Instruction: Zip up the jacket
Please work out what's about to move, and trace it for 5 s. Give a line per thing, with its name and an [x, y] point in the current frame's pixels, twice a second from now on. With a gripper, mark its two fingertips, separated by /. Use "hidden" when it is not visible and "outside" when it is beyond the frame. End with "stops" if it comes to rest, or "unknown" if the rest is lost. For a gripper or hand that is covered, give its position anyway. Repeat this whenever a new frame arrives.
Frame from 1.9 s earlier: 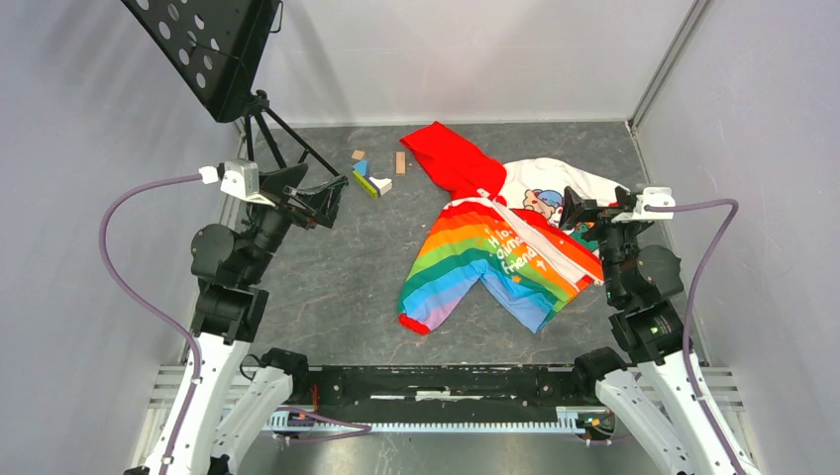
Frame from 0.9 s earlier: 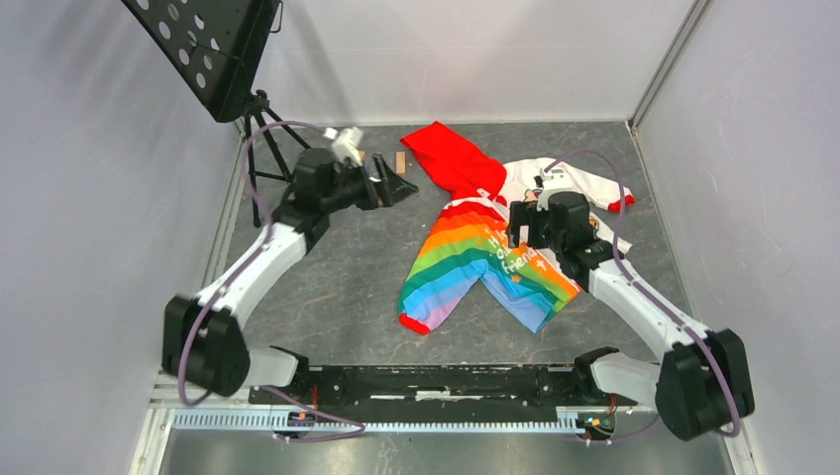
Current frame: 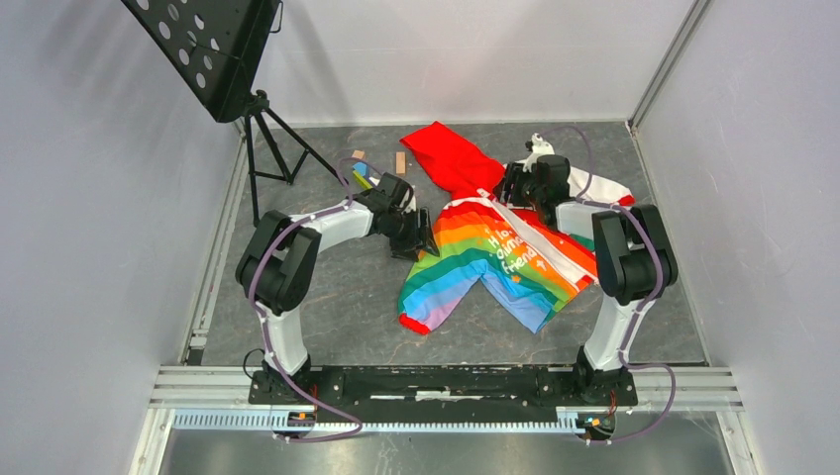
rainbow and white jacket with red hood: [499, 231] [498, 232] [482, 235] [472, 236] [464, 235] stops
robot's left gripper: [419, 259]/[438, 255] [422, 261]/[428, 259] [396, 272]/[396, 272] [386, 269]/[386, 269] [370, 259]/[384, 255] [403, 272]/[432, 274] [463, 305]/[488, 311] [488, 293]/[514, 299] [499, 296]/[521, 300] [497, 282]/[518, 291] [496, 295]/[501, 297]
robot's right gripper: [497, 189]/[513, 190] [466, 198]/[476, 197] [445, 200]/[458, 197] [483, 207]/[499, 204] [464, 217]/[483, 211] [518, 282]/[540, 280] [526, 284]/[538, 286] [524, 293]/[524, 293] [524, 299]/[527, 300] [541, 273]/[551, 273] [528, 287]/[536, 287]

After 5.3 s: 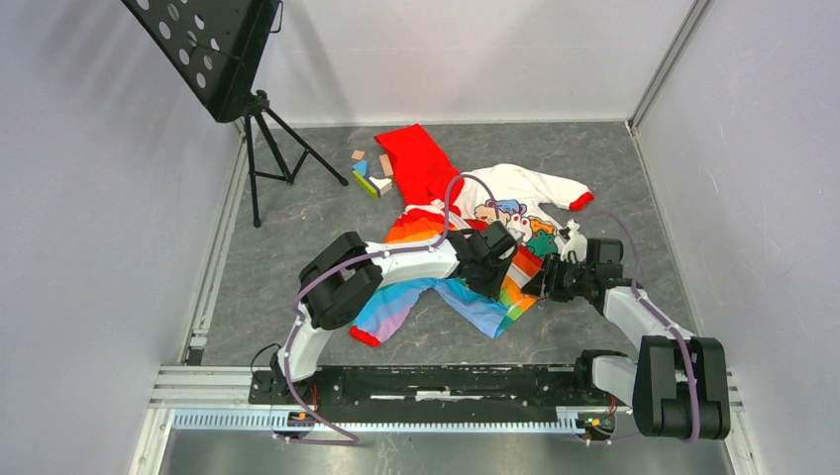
robot's left gripper: [494, 298]/[496, 299] [496, 298]/[497, 298] [495, 297]/[496, 298] [491, 286]/[506, 283] [506, 294]/[513, 283] [508, 291]/[511, 284] [513, 284]/[513, 284] stops
robot's right gripper: [523, 288]/[532, 289] [520, 286]/[528, 288] [523, 283]/[523, 283] [520, 282]/[520, 282] [517, 273]/[517, 273] [516, 275]/[516, 275] [516, 276]/[516, 276] [531, 266]/[541, 268] [559, 282]/[570, 286] [547, 292]/[564, 295] [548, 288]/[550, 289]

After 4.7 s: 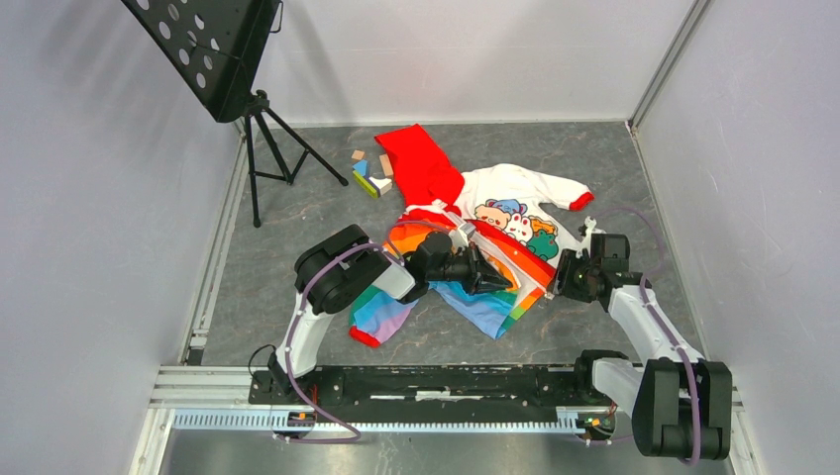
robot's left gripper: [512, 285]/[512, 285] [512, 285]/[512, 285] [511, 282]/[511, 282] [503, 276]/[503, 276] [510, 268]/[510, 268] [512, 271]/[512, 271] [508, 273]/[508, 273] [503, 270]/[503, 270] [503, 264]/[503, 264] stops
robot's right gripper: [549, 287]/[563, 291] [547, 289]/[547, 289] [544, 278]/[544, 278] [531, 262]/[531, 262] [523, 258]/[523, 258] stops

